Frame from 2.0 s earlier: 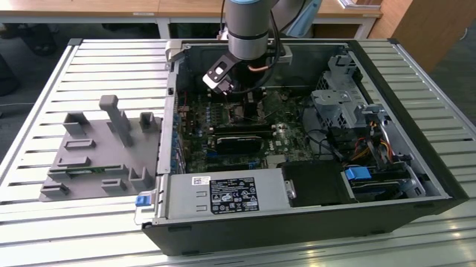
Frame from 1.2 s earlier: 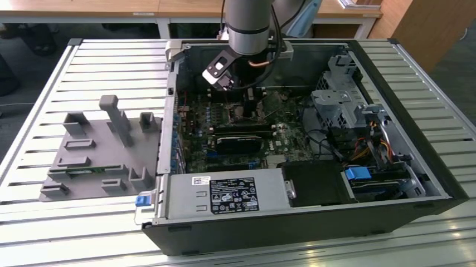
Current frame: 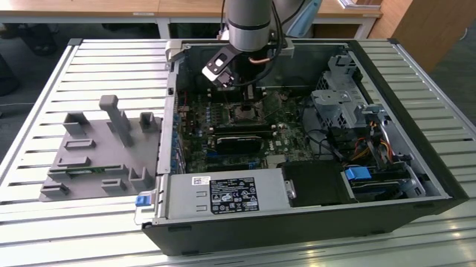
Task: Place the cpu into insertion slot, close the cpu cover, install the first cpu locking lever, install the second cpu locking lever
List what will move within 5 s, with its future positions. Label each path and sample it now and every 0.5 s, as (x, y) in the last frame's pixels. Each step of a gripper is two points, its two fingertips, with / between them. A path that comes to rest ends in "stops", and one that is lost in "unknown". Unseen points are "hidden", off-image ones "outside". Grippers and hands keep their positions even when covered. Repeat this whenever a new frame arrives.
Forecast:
gripper: (246, 115)/(246, 114) (246, 114)/(246, 114) (246, 113)/(246, 113) (246, 113)/(246, 113) (246, 112)/(246, 112) (246, 110)/(246, 110) (247, 108)/(247, 108) (247, 103)/(247, 103) (247, 102)/(247, 102) (248, 103)/(248, 103) (253, 103)/(253, 103)

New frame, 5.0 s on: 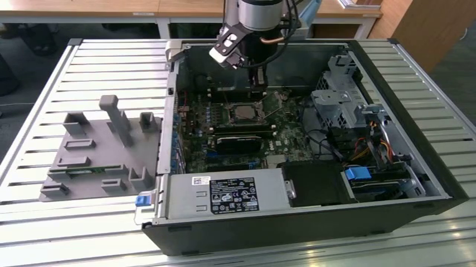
gripper: (253, 103)/(253, 103) (256, 103)/(256, 102) (259, 102)/(259, 102) (262, 102)/(262, 102) (263, 101)/(263, 101) (266, 101)/(266, 101) (269, 101)/(269, 100) (271, 101)/(271, 100) stops

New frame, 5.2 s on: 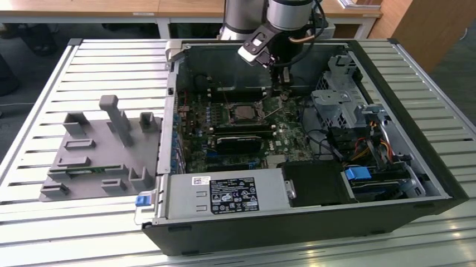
gripper: (275, 100)/(274, 100) (275, 100)/(275, 100) (276, 100)/(276, 100) (276, 100)/(276, 100) (277, 100)/(277, 100) (279, 100)/(279, 100) (281, 100)/(281, 100) (282, 100)/(282, 100) stops

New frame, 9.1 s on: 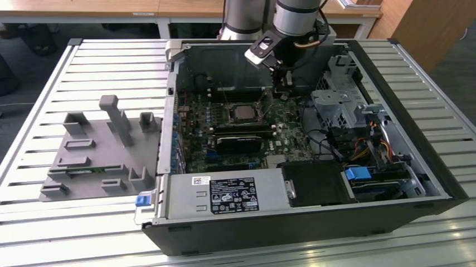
metal CPU socket cover: (266, 103) (264, 103) (263, 103) (261, 102) (260, 102) (257, 104) (247, 111) stops
gripper: (276, 102)/(276, 102) (271, 103)/(271, 103) (269, 103)/(269, 103) (267, 104)/(267, 104) (266, 104)/(266, 104) (265, 105)/(265, 105) (264, 106)/(264, 105) (262, 106)/(262, 106) (258, 107)/(258, 107) (253, 108)/(253, 108) (247, 109)/(247, 109)

